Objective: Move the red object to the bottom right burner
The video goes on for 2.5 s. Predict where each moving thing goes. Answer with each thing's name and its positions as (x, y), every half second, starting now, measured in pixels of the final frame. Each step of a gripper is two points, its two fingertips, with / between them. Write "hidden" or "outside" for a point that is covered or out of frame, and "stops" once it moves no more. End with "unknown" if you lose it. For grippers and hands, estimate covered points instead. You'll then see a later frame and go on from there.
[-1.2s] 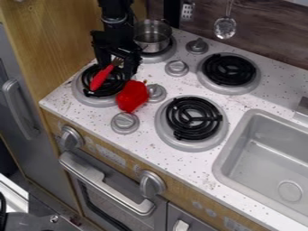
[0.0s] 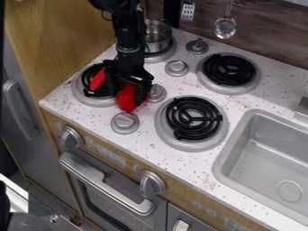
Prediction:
red toy bell pepper: (132, 96) (144, 95) (155, 93) (170, 108) (179, 113) (185, 116)
black robot gripper: (114, 95)/(138, 105) (128, 95)/(152, 106) (141, 95)/(165, 107) (156, 107)/(177, 125) (165, 112)/(186, 130) (170, 112)/(196, 129)

